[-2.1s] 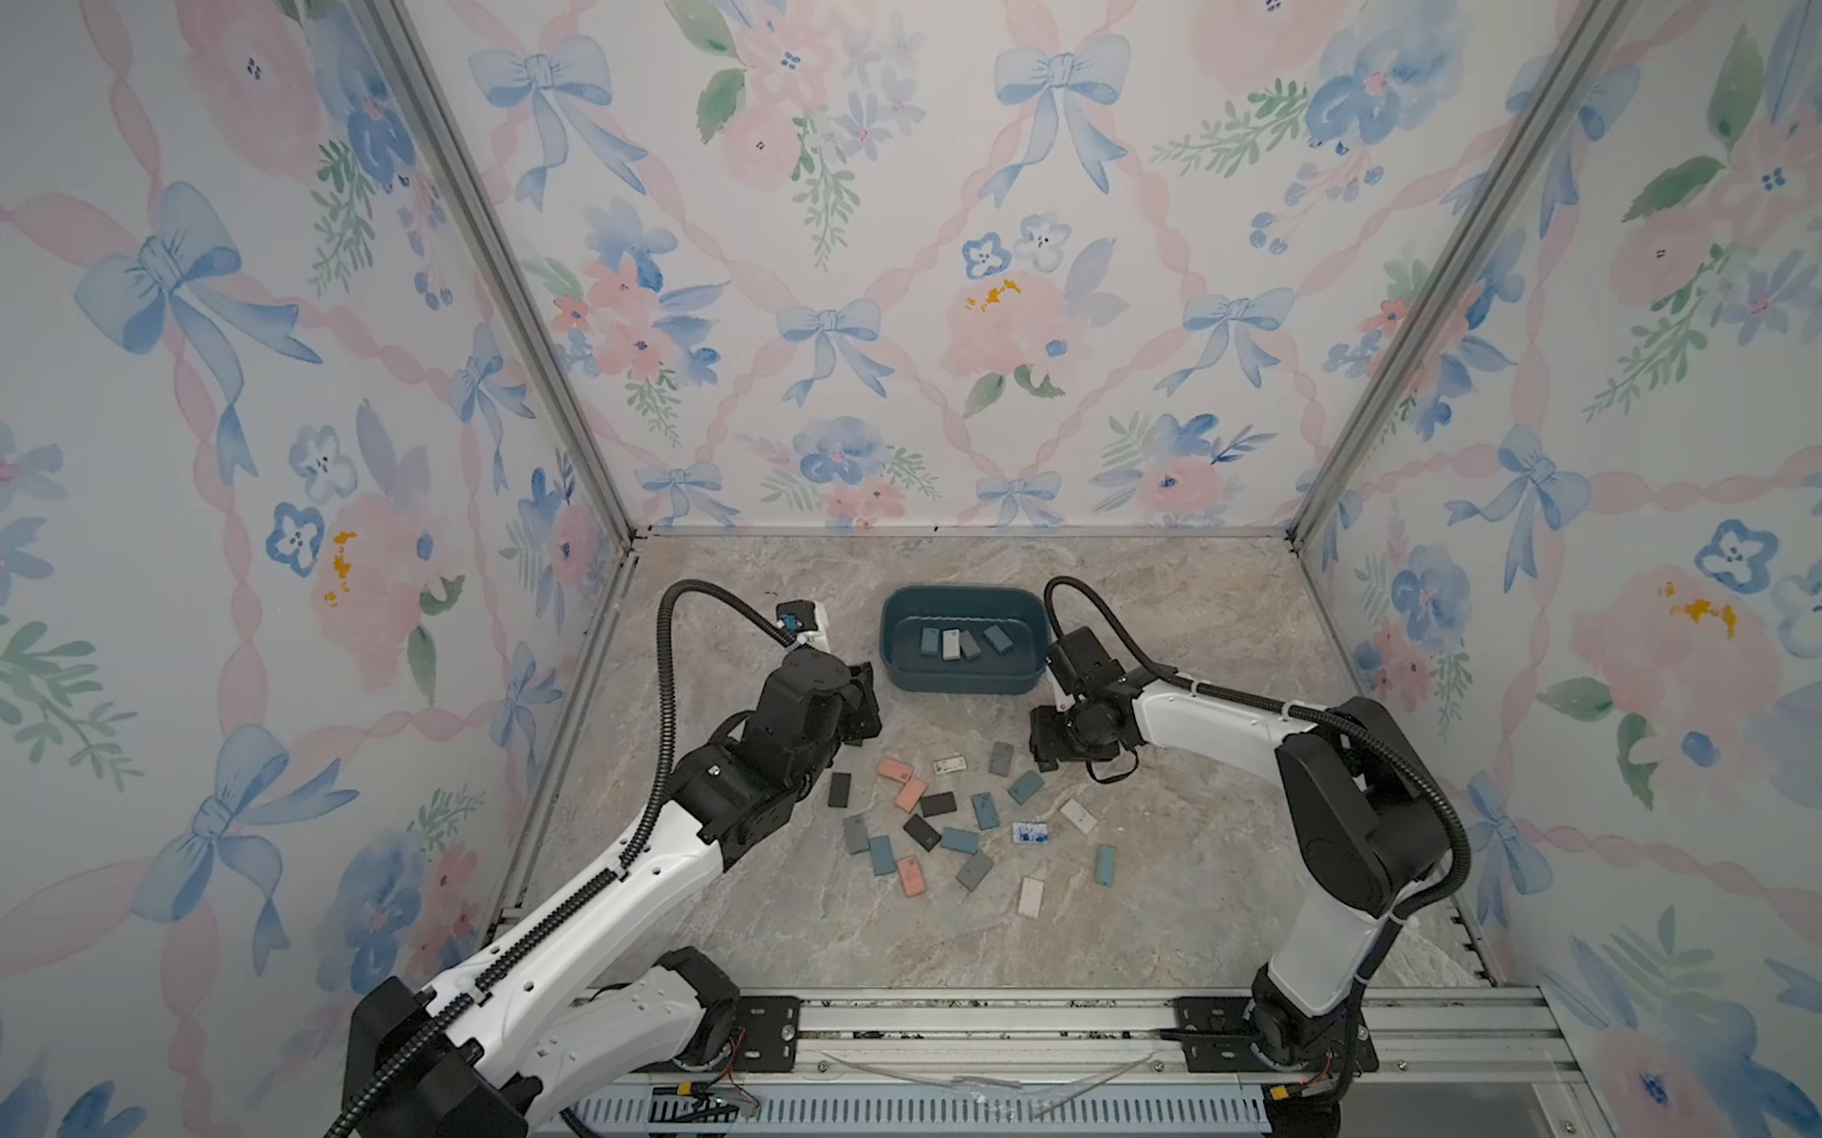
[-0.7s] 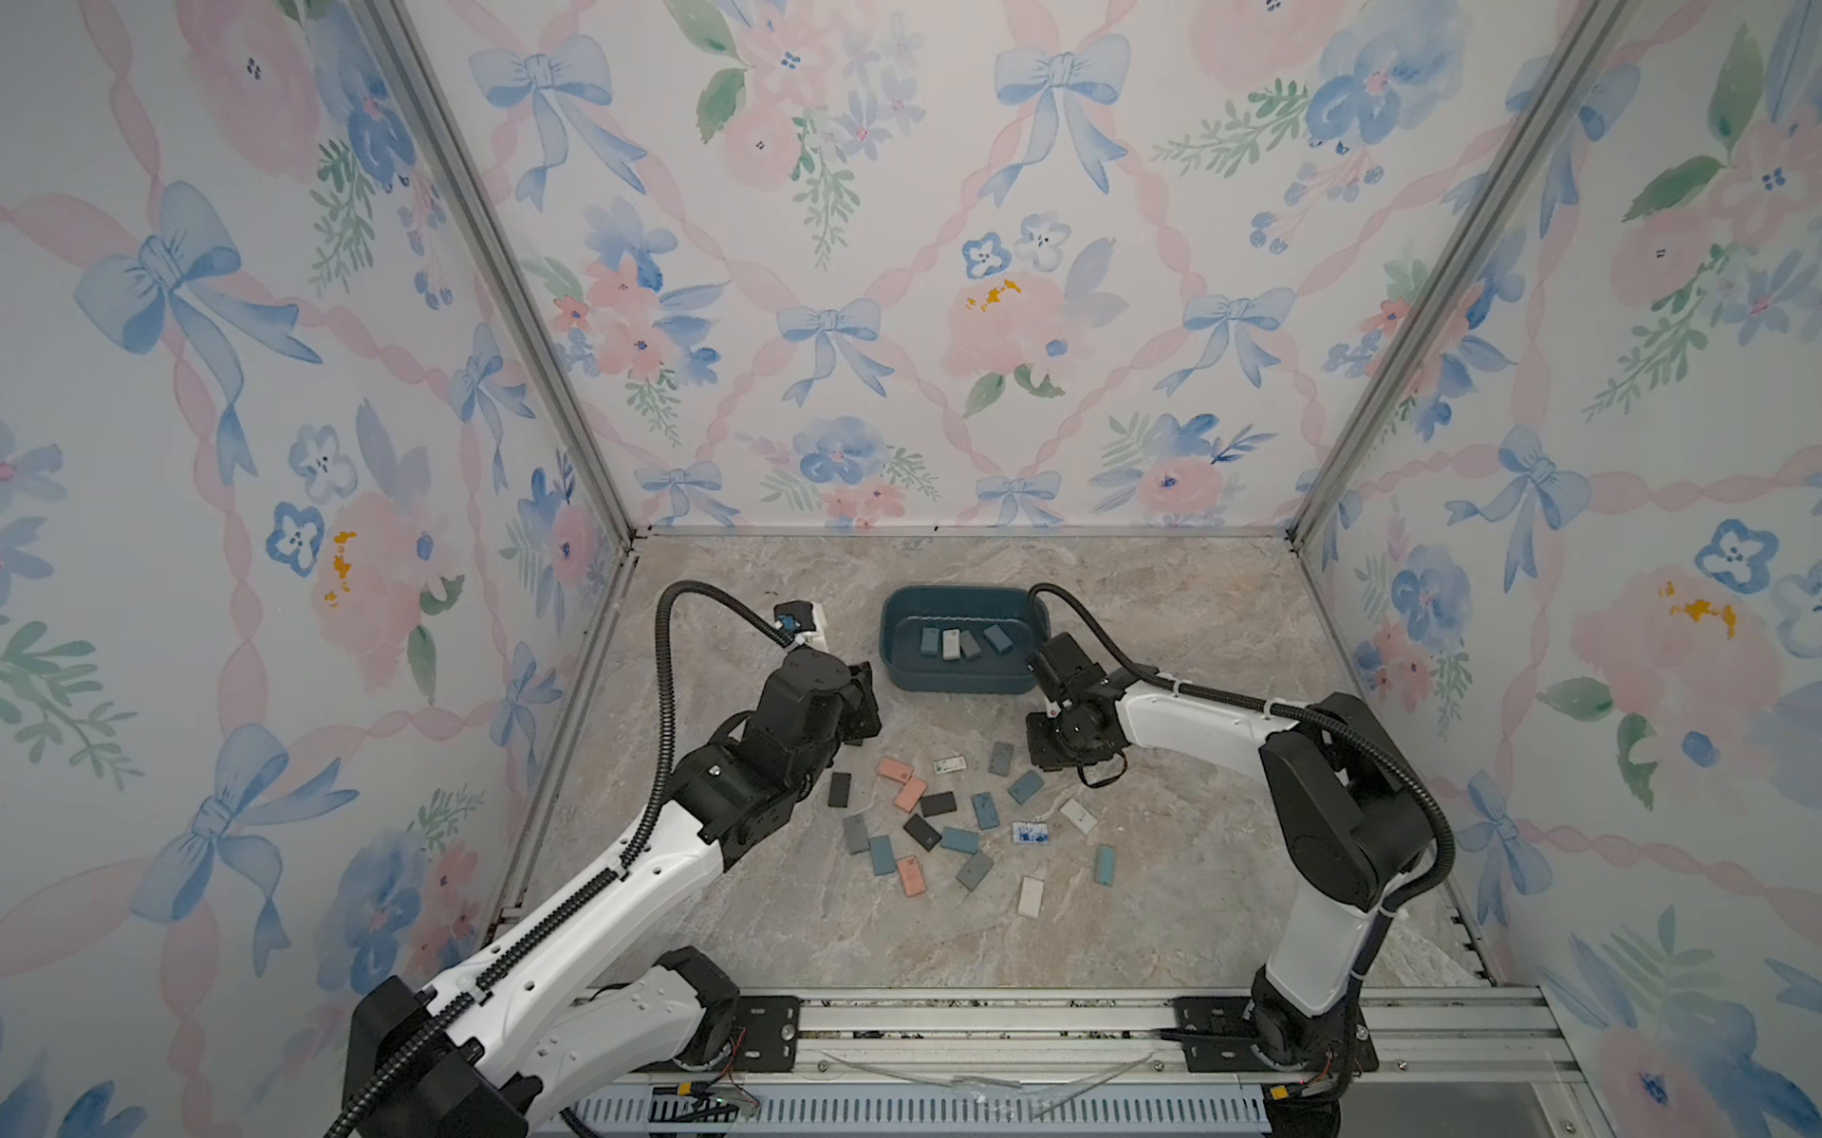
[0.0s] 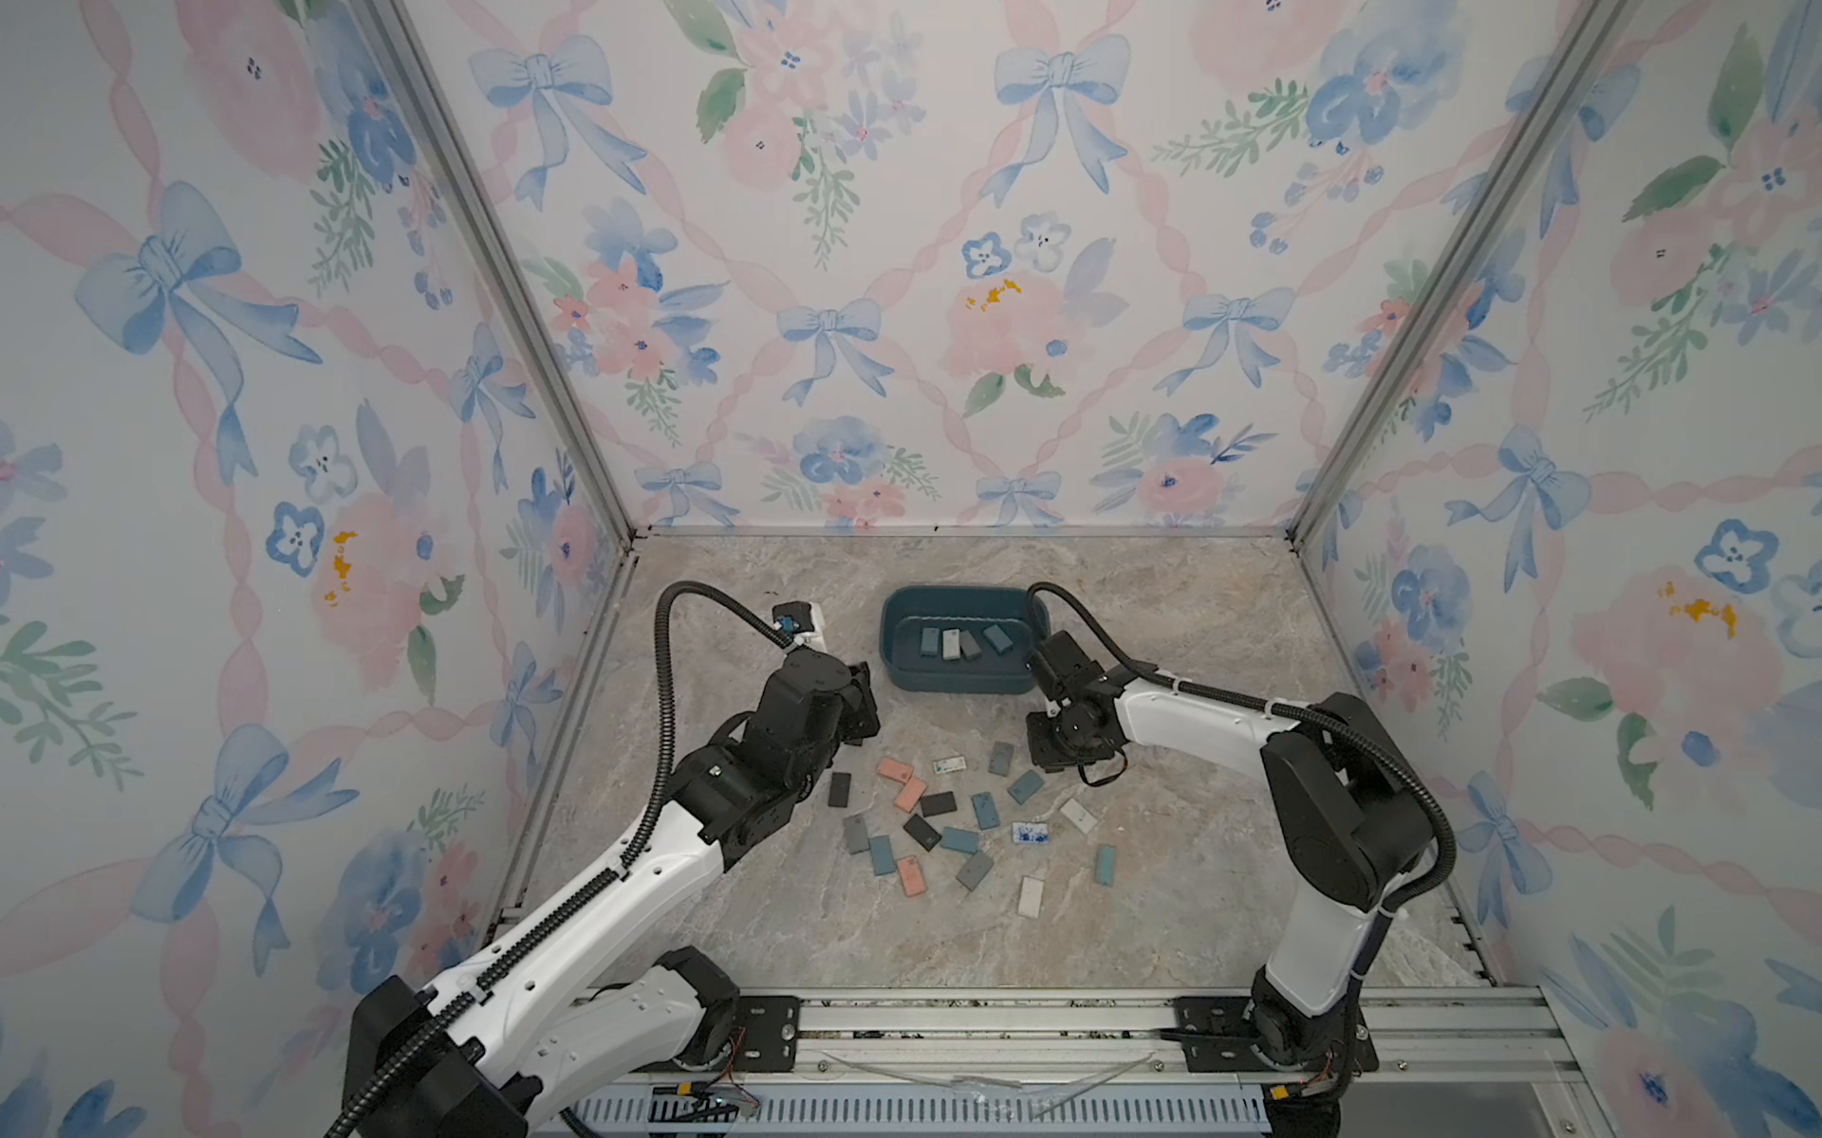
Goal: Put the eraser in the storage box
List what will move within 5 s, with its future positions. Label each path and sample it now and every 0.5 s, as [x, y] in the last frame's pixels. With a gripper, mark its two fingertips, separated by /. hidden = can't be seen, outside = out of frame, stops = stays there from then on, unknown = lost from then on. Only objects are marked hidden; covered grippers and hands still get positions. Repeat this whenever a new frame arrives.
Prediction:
black eraser: [1045, 760] hidden hidden hidden hidden hidden [979, 666] stops
robot's left gripper: [837, 674]/[866, 668] [835, 676]/[864, 671] [825, 687]/[854, 681] [813, 703]/[842, 696] [813, 704]/[841, 696] [813, 704]/[841, 696] [819, 708]/[851, 700] [826, 720]/[863, 713] [836, 732]/[874, 729] stops
robot's right gripper: [1042, 754]/[1056, 753] [1034, 731]/[1051, 729] [1005, 639]/[1023, 637] [969, 628]/[986, 626] [969, 646]/[986, 643] [964, 645]/[993, 641] [971, 615]/[1003, 609] [1010, 608]/[1047, 602] [1052, 631]/[1090, 628] [1059, 647]/[1097, 646] [1060, 648]/[1099, 647]

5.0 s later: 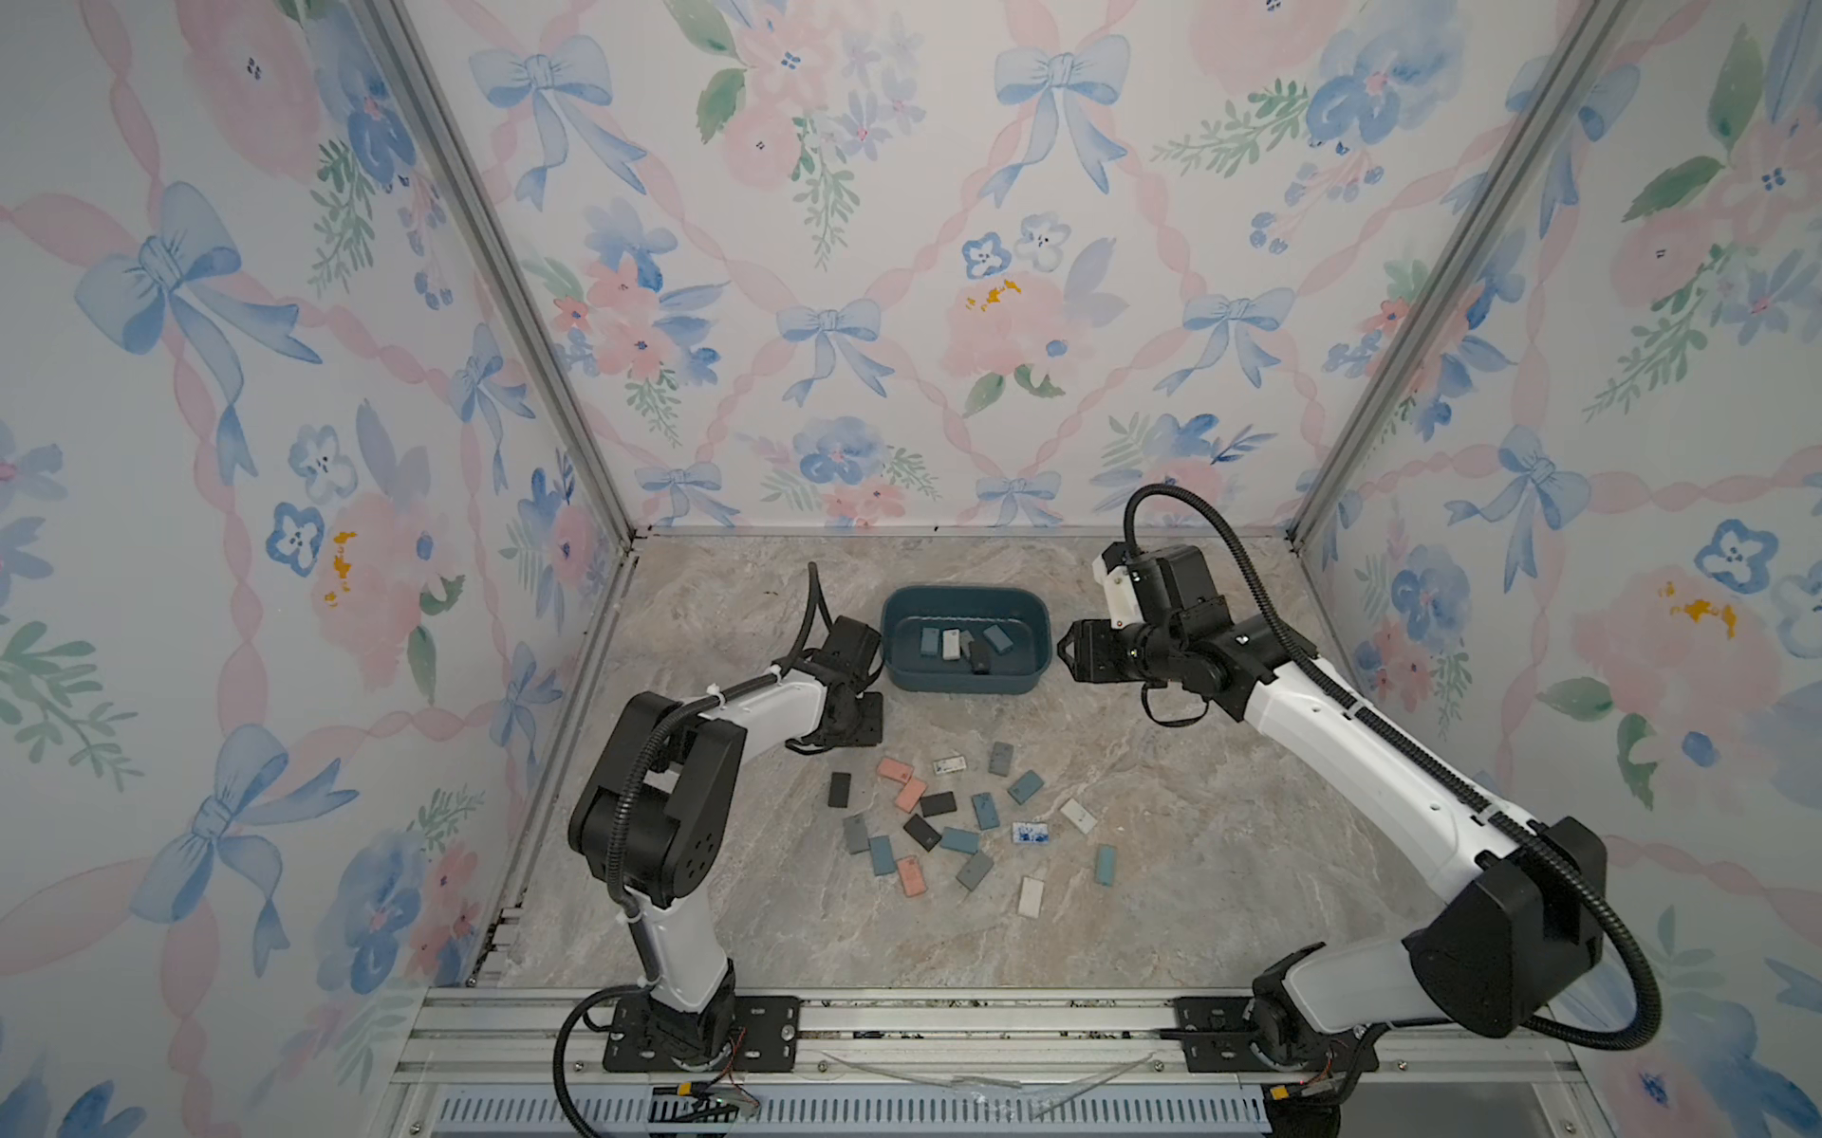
robot's left gripper: [845, 733]/[870, 732] [848, 732]/[862, 732] [848, 732]/[861, 731] [847, 729]/[860, 728] [870, 669]/[883, 669] [911, 615]/[923, 615] [921, 622]/[933, 623] [914, 635]/[925, 636] [910, 633]/[932, 634] [918, 632]/[942, 633] [945, 579]/[970, 581]
robot's right gripper: [1060, 648]/[1099, 647] [1061, 648]/[1099, 647] [1061, 651]/[1099, 650] [1063, 650]/[1101, 650] [1064, 649]/[1102, 648] [1069, 657]/[1107, 657] [1078, 658]/[1116, 661] [1085, 655]/[1122, 658] [1085, 660]/[1123, 663] [1087, 665]/[1125, 669] [1082, 717]/[1122, 719]

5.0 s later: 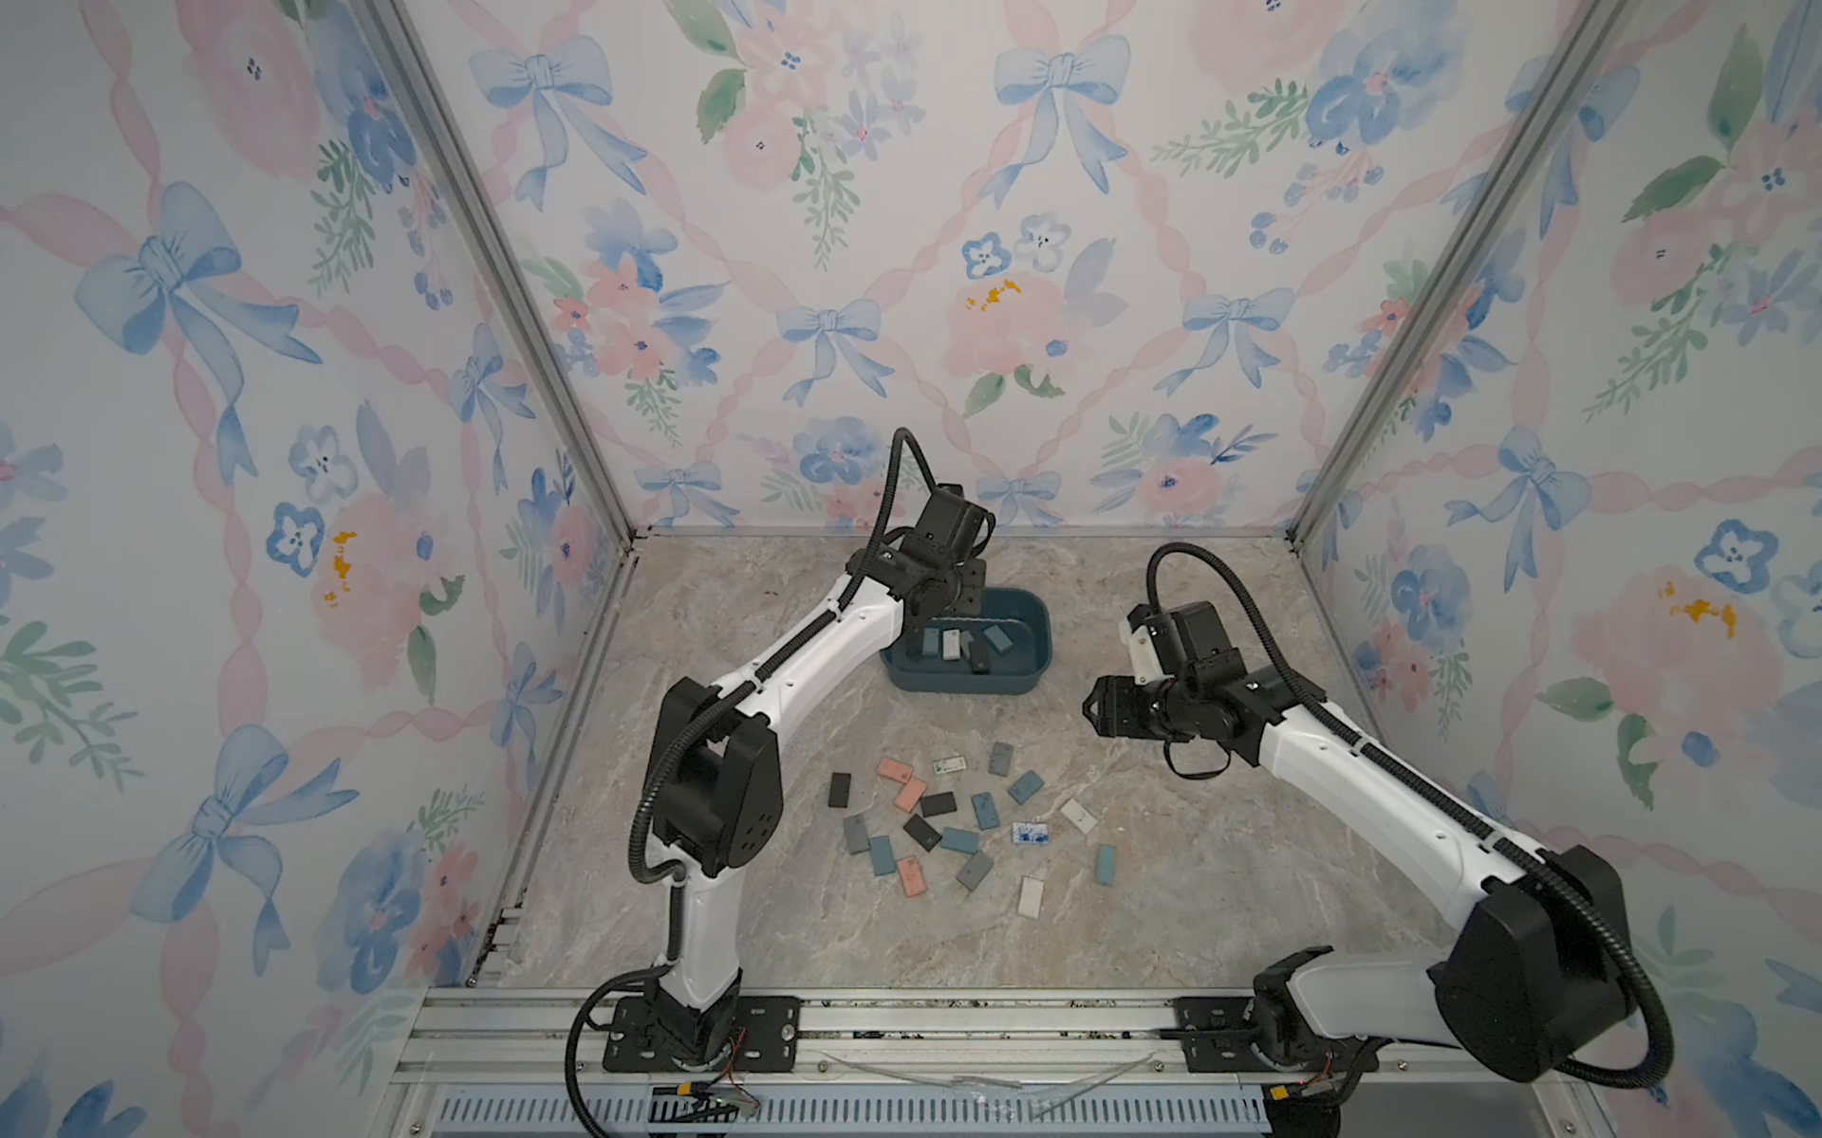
robot's left gripper: [944, 581]/[969, 583] [935, 605]/[958, 608] [902, 625]/[928, 626] [882, 635]/[909, 635] [870, 640]/[898, 640] [865, 640]/[893, 640] [861, 641]/[889, 641] [858, 640]/[886, 640] [854, 647]/[883, 646] [848, 659]/[876, 657] [845, 673]/[873, 670]
robot's right gripper: [1083, 711]/[1123, 713] [1068, 781]/[1111, 781] [1065, 820]/[1112, 819] [1067, 832]/[1116, 829] [1069, 822]/[1112, 819] [1069, 818]/[1104, 815] [1077, 816]/[1097, 815] [1080, 815]/[1095, 814] [1067, 781]/[1083, 780] [1036, 702]/[1053, 700] [1023, 656]/[1038, 654]

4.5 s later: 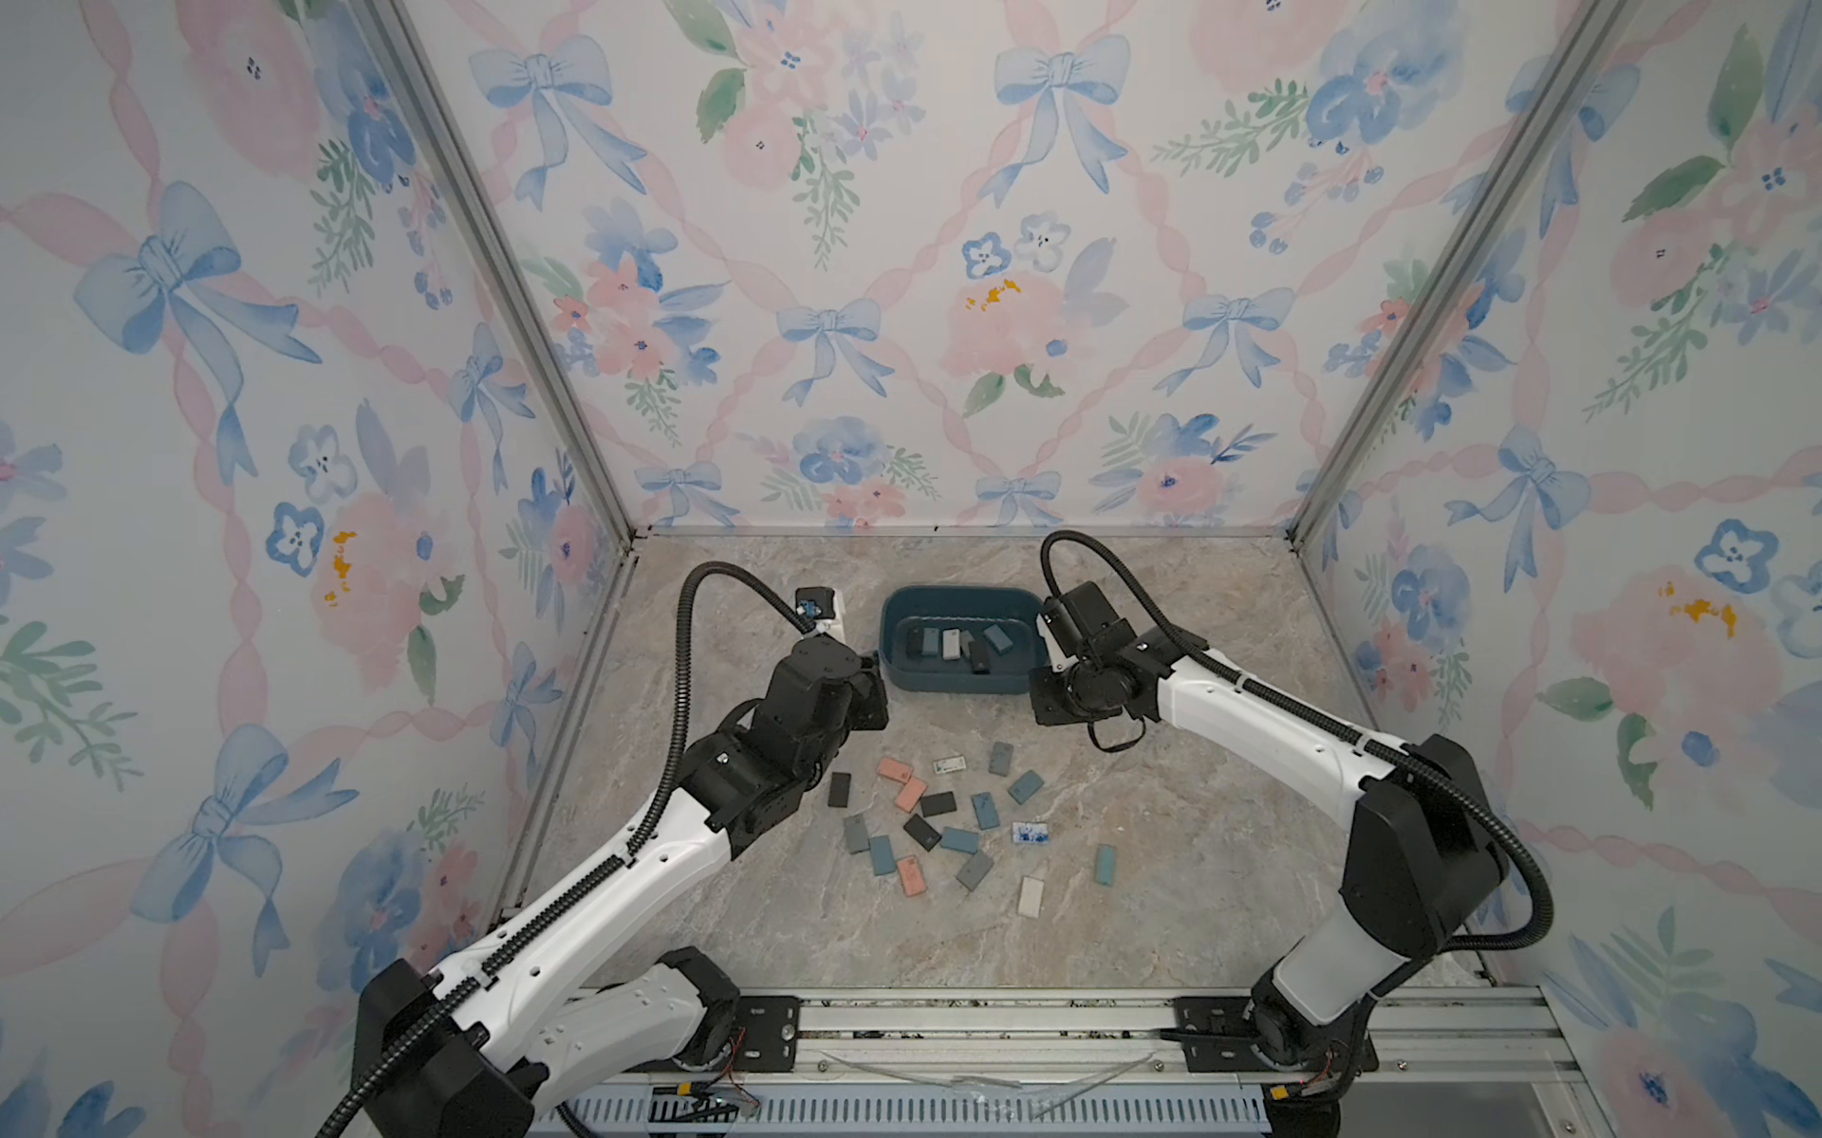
robot's left gripper: [848, 659]/[877, 657] [845, 673]/[873, 670] [843, 677]/[871, 674] [841, 677]/[869, 675] [839, 679]/[867, 676] [839, 679]/[867, 676] [838, 685]/[866, 682] [842, 702]/[870, 698] [844, 744]/[875, 739] [835, 782]/[872, 778] [812, 803]/[846, 799]
robot's right gripper: [1037, 702]/[1053, 701] [1023, 656]/[1039, 655] [1013, 636]/[1028, 635] [1009, 632]/[1024, 631] [1007, 633]/[1024, 631] [1004, 634]/[1026, 632] [1002, 622]/[1027, 619] [1021, 636]/[1048, 633] [1038, 664]/[1065, 663] [1040, 696]/[1068, 695] [1045, 703]/[1073, 702]

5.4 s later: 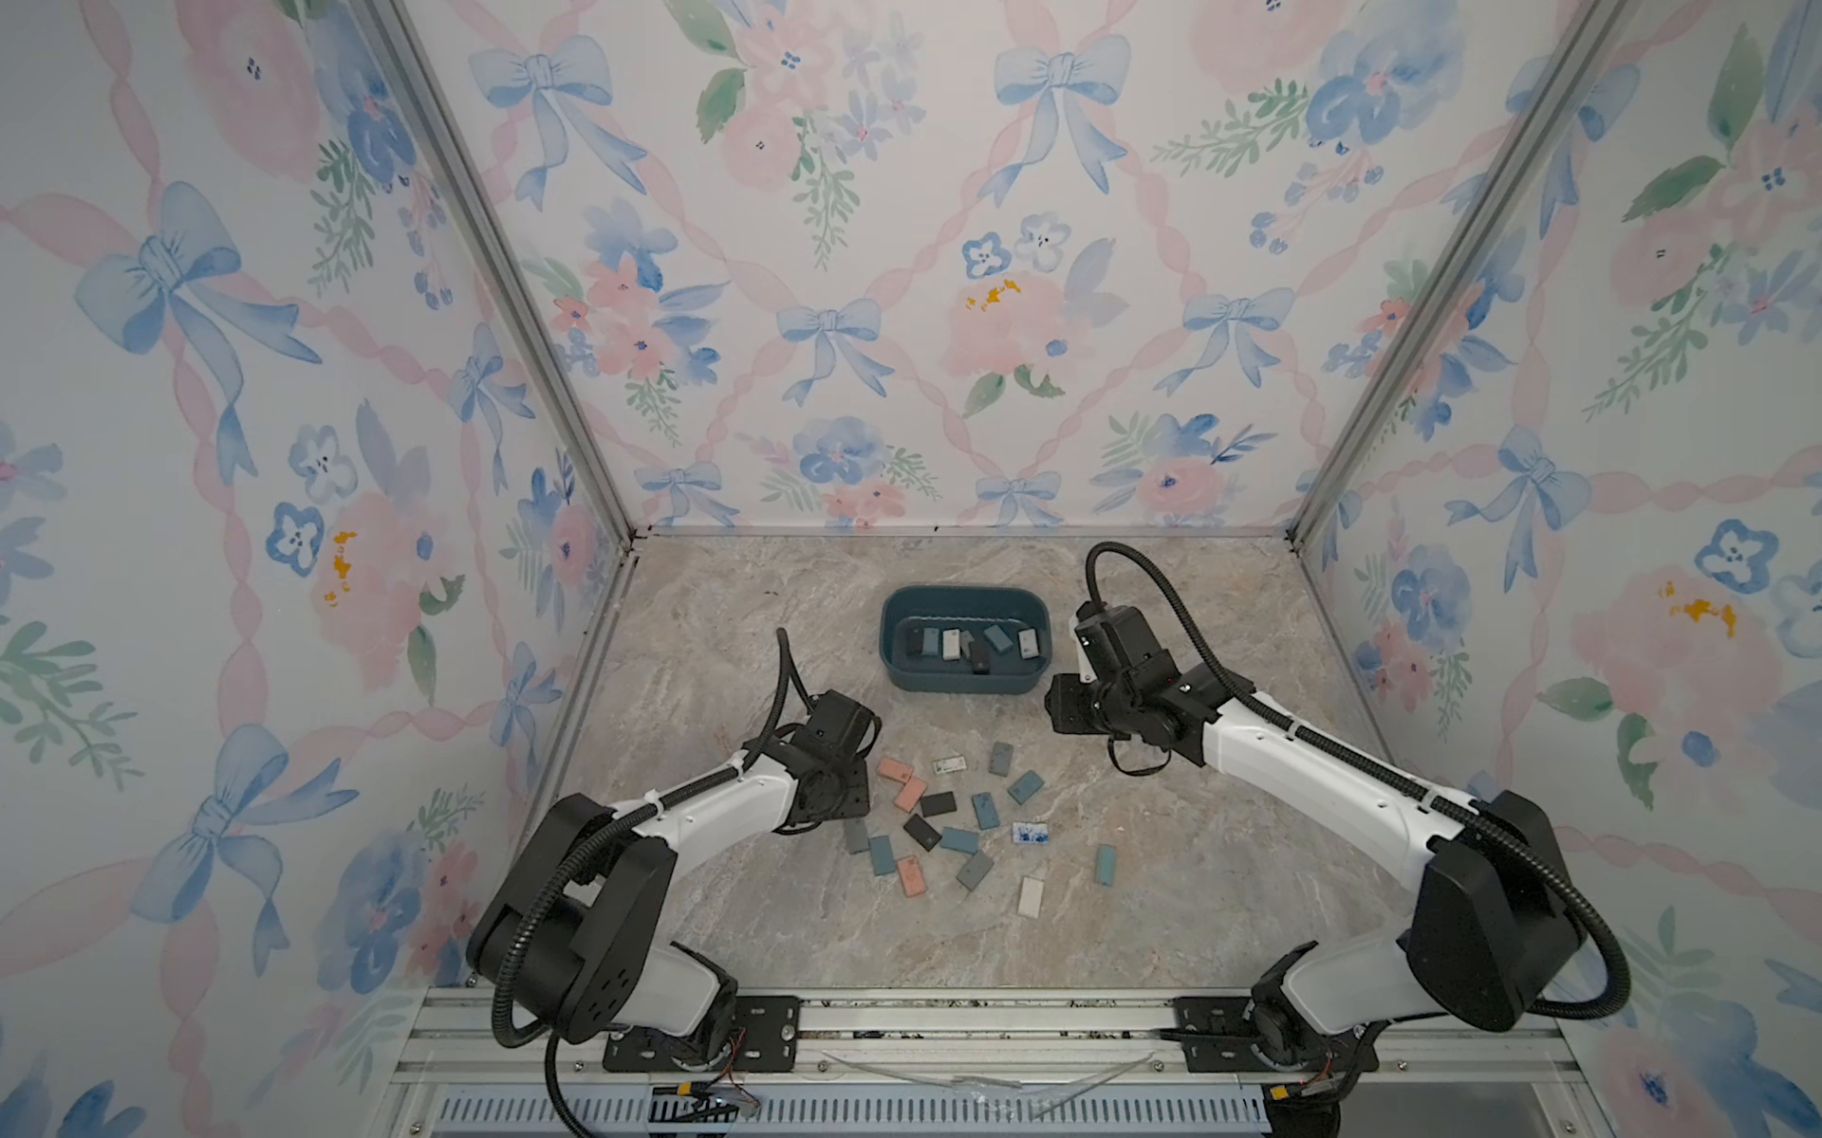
robot's left gripper: [823, 800]/[857, 796] [833, 792]/[857, 790] [837, 791]/[852, 789] [838, 790]/[851, 789] [845, 773]/[857, 771] [887, 680]/[899, 678] [930, 638]/[941, 637] [939, 645]/[950, 644] [931, 650]/[956, 648] [944, 611]/[972, 611] [922, 617]/[951, 618]
robot's right gripper: [1045, 702]/[1073, 703] [1045, 703]/[1073, 703] [1045, 703]/[1073, 703] [1045, 703]/[1073, 703] [1045, 703]/[1073, 703] [1045, 703]/[1073, 703] [1053, 698]/[1081, 699] [1059, 700]/[1087, 702] [1059, 701]/[1088, 704] [1075, 718]/[1103, 721] [1096, 774]/[1126, 777]

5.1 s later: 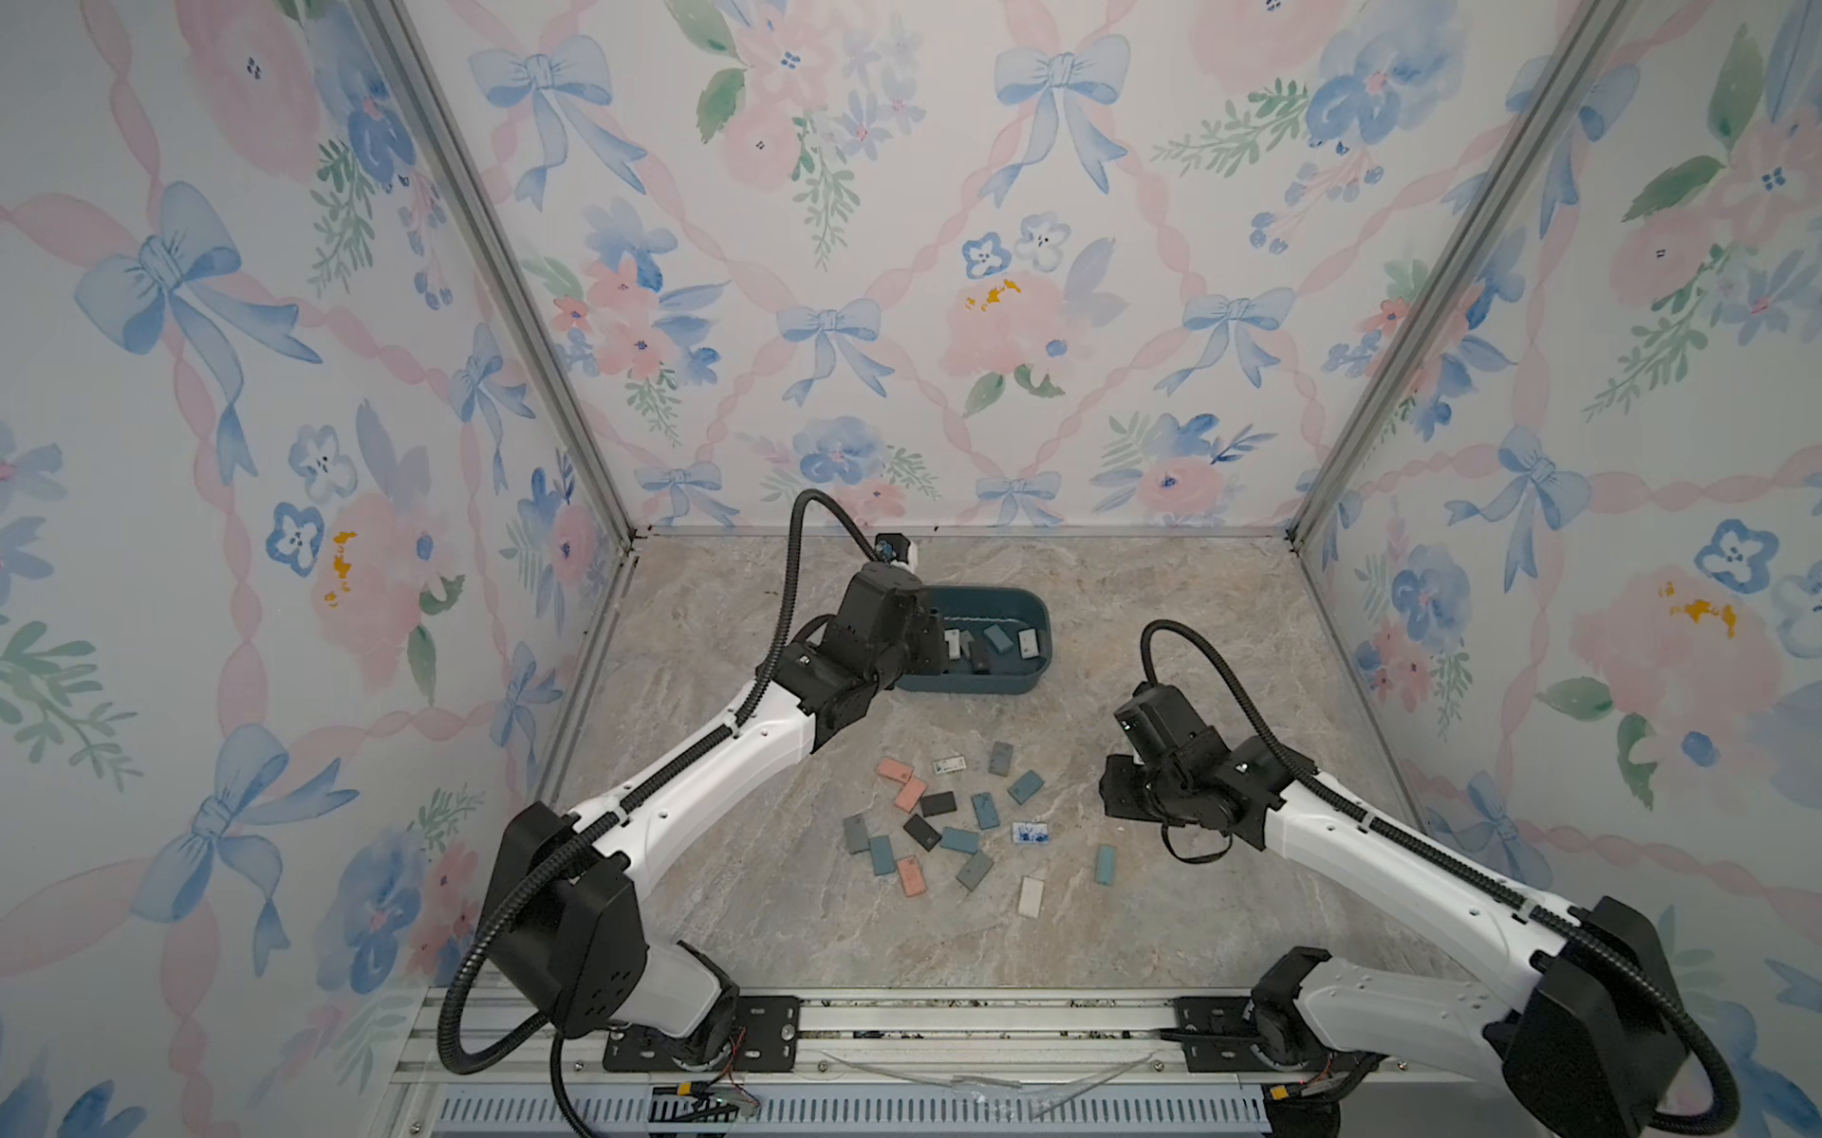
robot's left gripper: [912, 621]/[941, 622] [890, 637]/[919, 636] [888, 650]/[915, 649] [886, 656]/[913, 655] [884, 656]/[910, 655] [881, 660]/[907, 659] [880, 659]/[906, 658] [877, 675]/[902, 674] stops
robot's right gripper: [1100, 789]/[1131, 792] [1102, 831]/[1135, 835] [1098, 854]/[1133, 859] [1090, 862]/[1124, 867] [1090, 869]/[1122, 873] [1097, 870]/[1113, 872] [1093, 863]/[1107, 864] [1060, 782]/[1073, 781] [1023, 680]/[1035, 679] [986, 643]/[997, 641] [977, 635]/[987, 634]

